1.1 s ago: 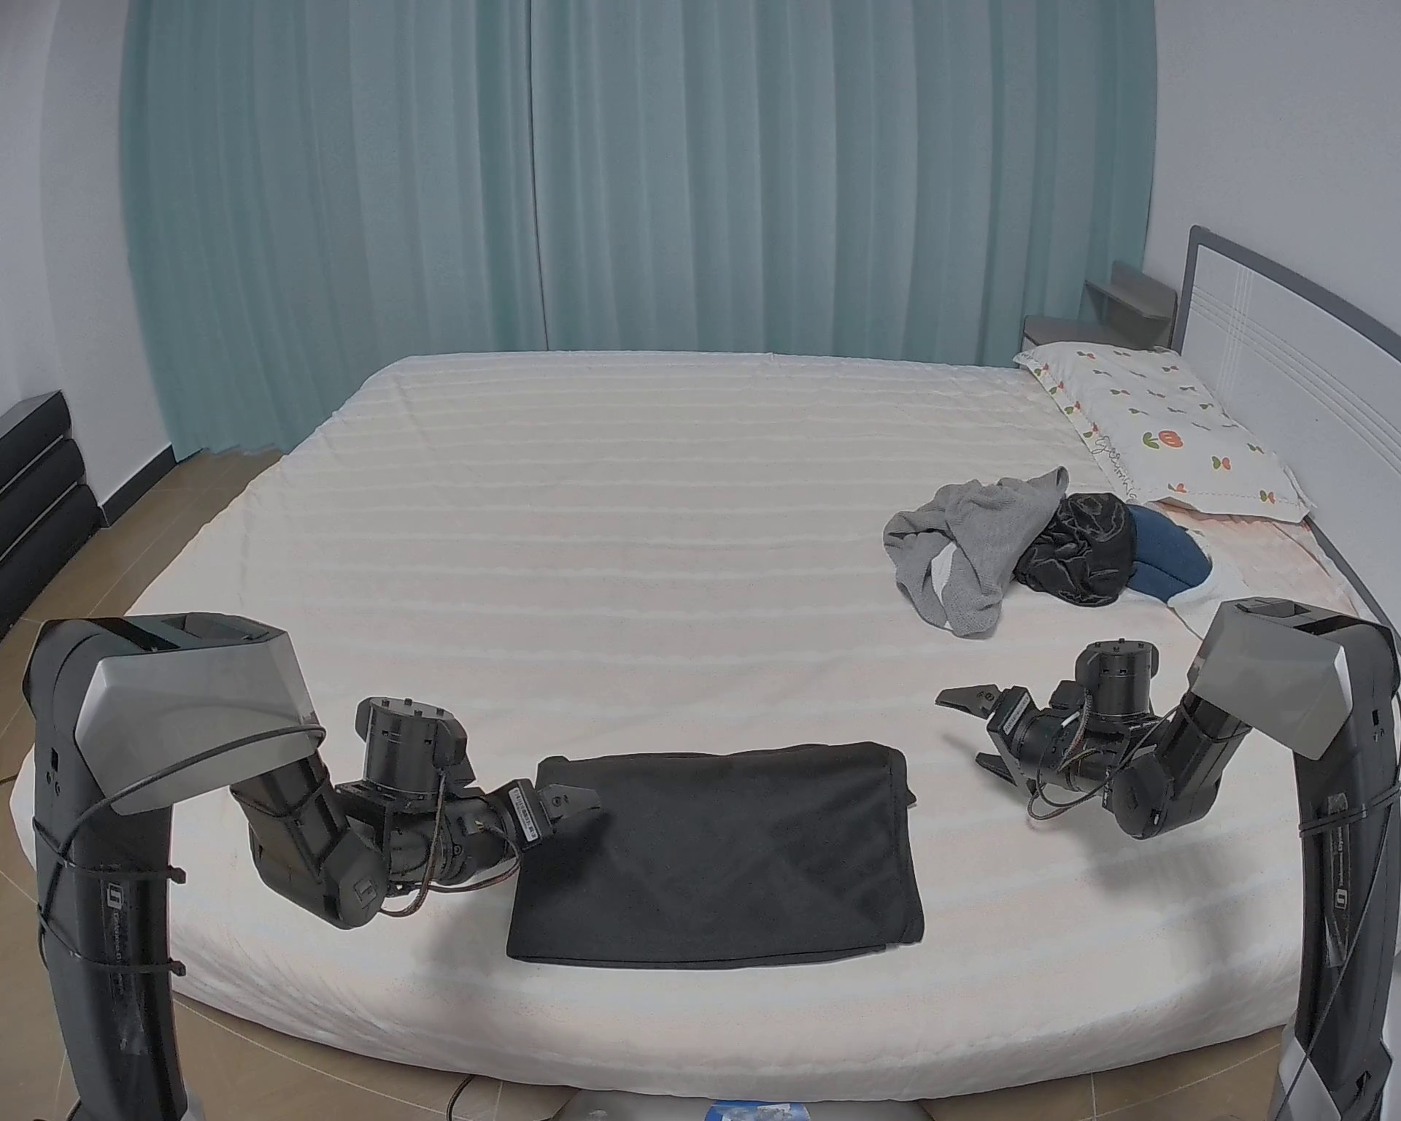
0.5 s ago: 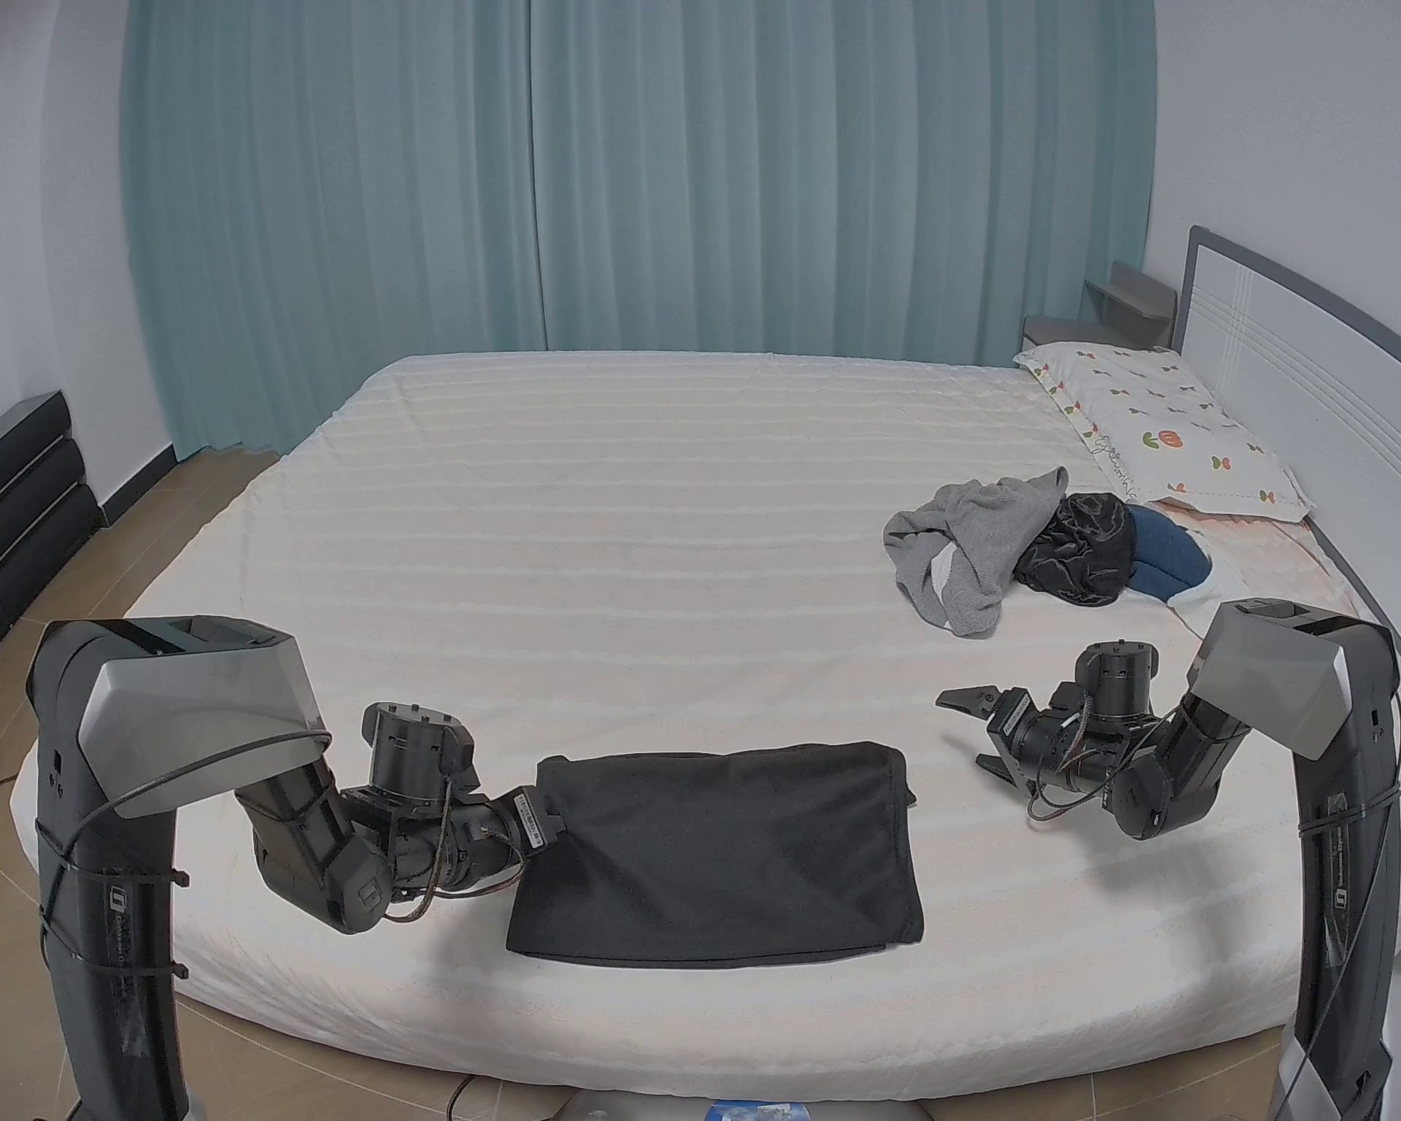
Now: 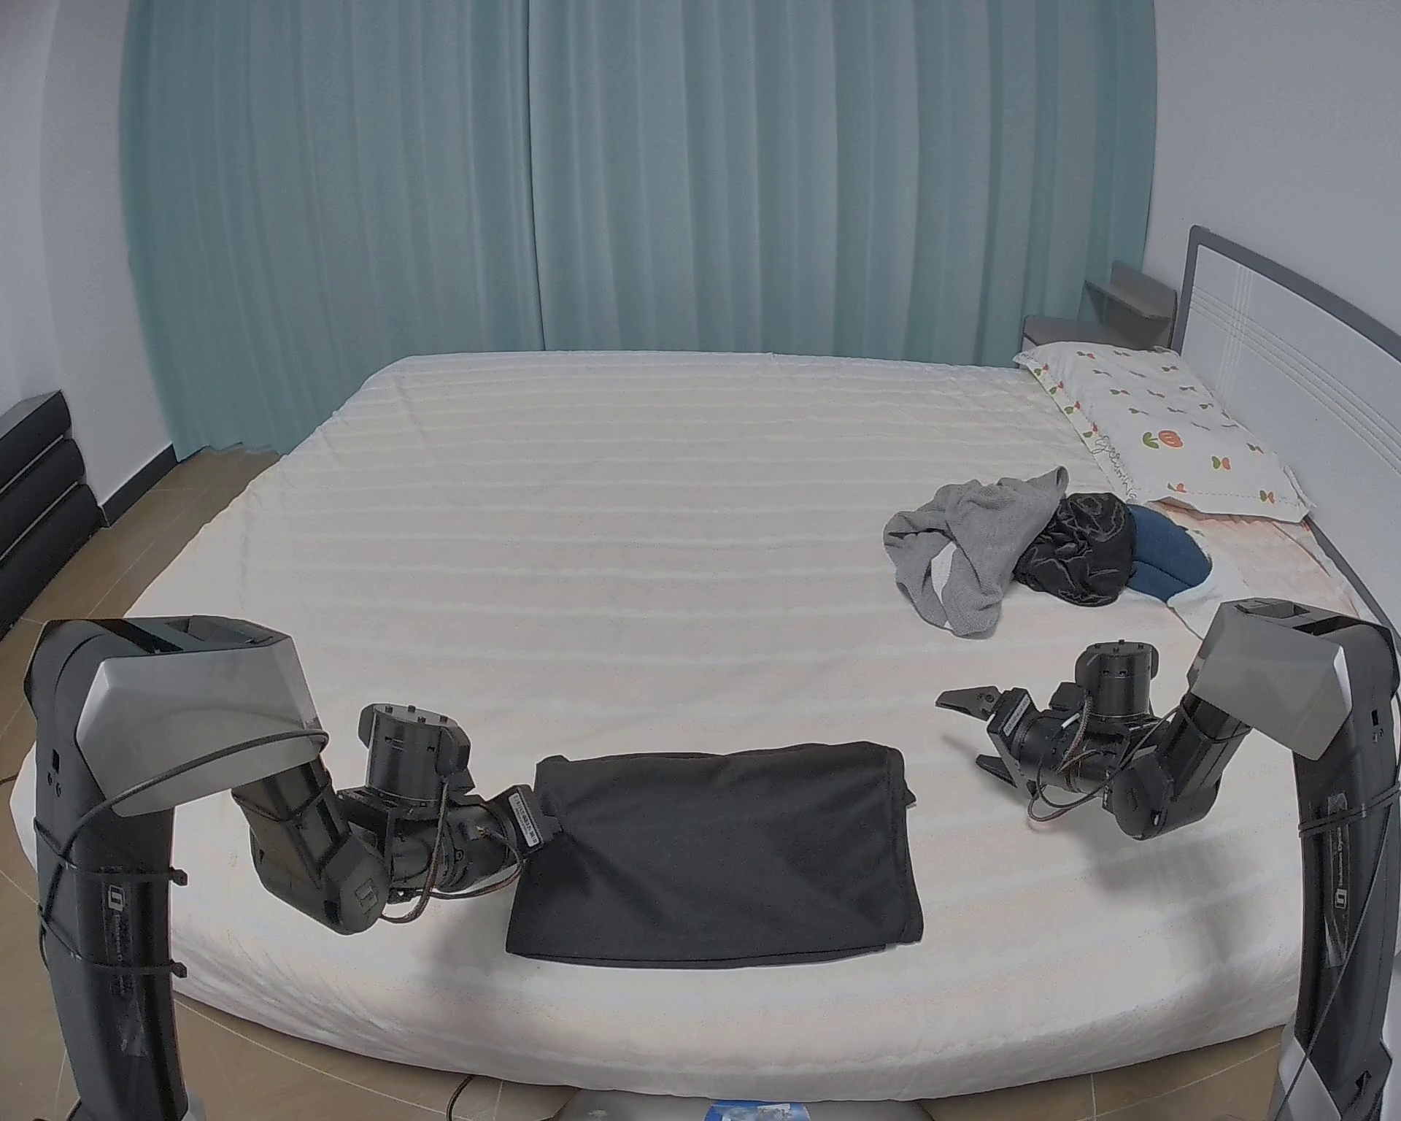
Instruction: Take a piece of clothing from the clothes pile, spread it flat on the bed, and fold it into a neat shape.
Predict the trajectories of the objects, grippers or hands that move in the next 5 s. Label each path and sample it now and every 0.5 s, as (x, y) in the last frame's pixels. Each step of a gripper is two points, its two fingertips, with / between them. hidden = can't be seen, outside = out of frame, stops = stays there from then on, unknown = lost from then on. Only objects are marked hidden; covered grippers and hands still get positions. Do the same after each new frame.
black folded garment: (718, 854) (718, 854) (718, 836) (714, 827) (705, 832) (695, 836) (685, 840) (677, 843) stops
robot's left gripper: (551, 828)/(556, 826) (550, 824)/(554, 822) (551, 813)/(555, 810) (540, 802)/(545, 799) (522, 795)/(527, 792) (511, 790)/(515, 787) (505, 786)/(509, 783) (502, 787)/(506, 784) (494, 790)/(498, 786) (489, 794)/(493, 790) (492, 802)/(496, 799)

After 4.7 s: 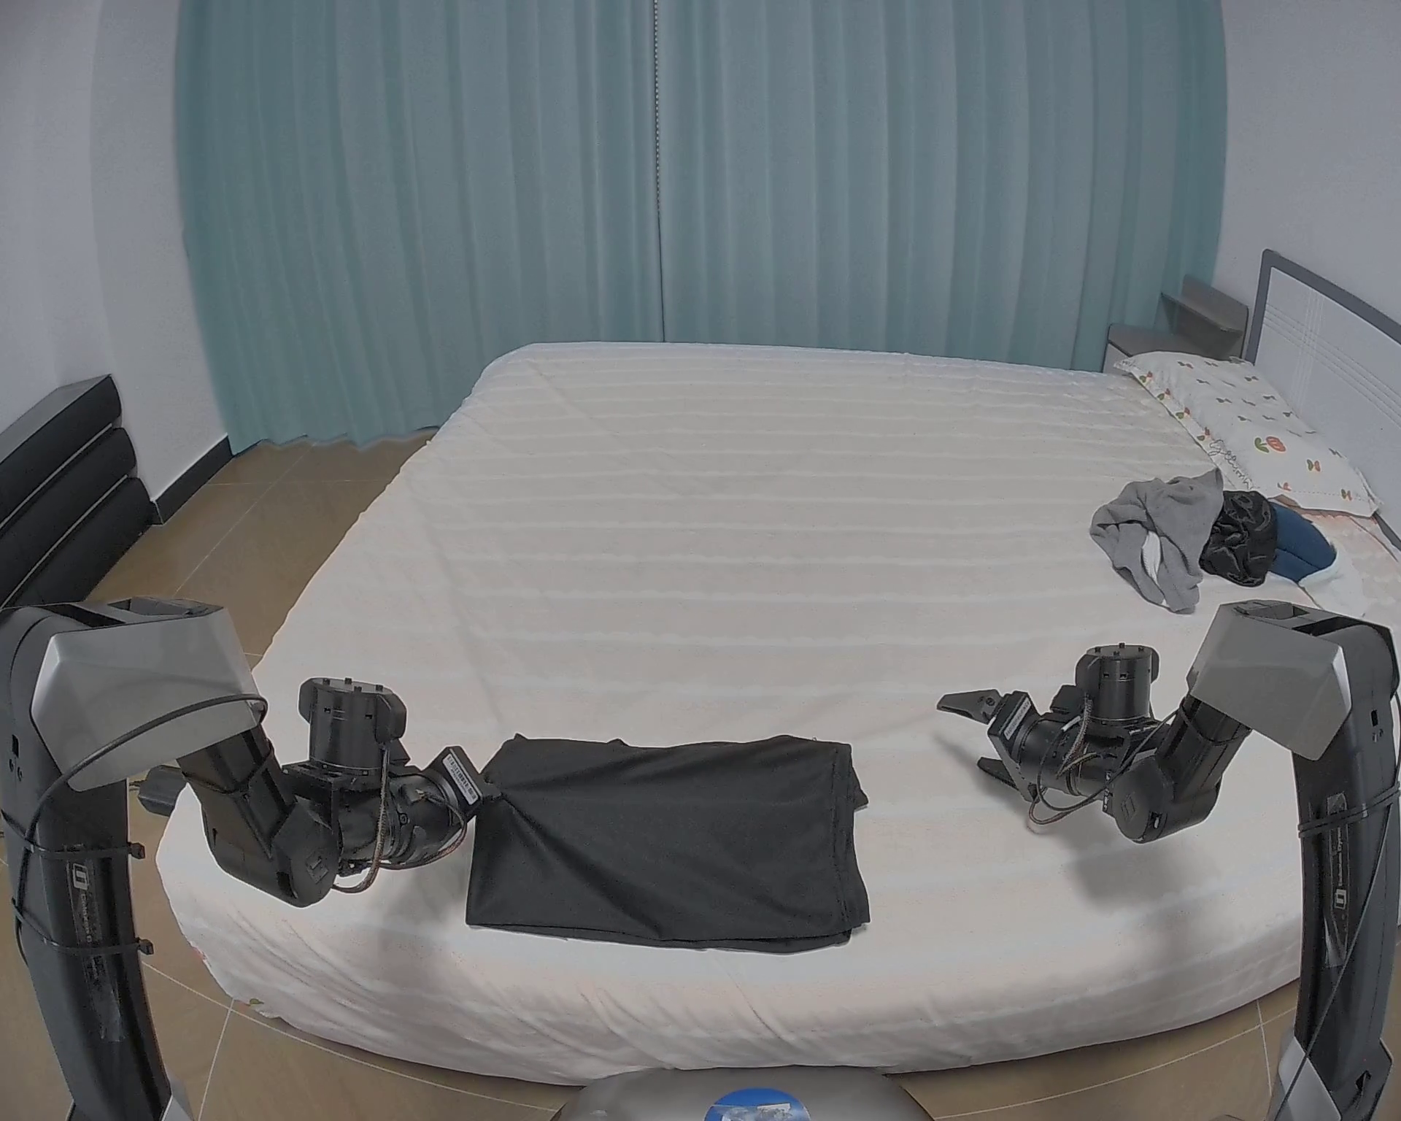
robot's left gripper: (490, 796)/(494, 792) (486, 811)/(504, 795) (463, 834)/(525, 777) (424, 862)/(480, 797) (353, 813)/(401, 737) (224, 718)/(271, 644) (103, 765)/(143, 750) (33, 873)/(93, 956) (5, 875)/(88, 950) (3, 884)/(92, 926) (34, 917)/(129, 958)
robot's right gripper: (944, 696)/(980, 755) (944, 696)/(980, 756) (944, 697)/(981, 756) (944, 705)/(984, 764) (1012, 666)/(1063, 720) (1160, 656)/(1208, 692) (1297, 846)/(1336, 819) (1384, 912)/outside (1390, 914)/outside (1393, 869)/outside (1343, 914)/outside

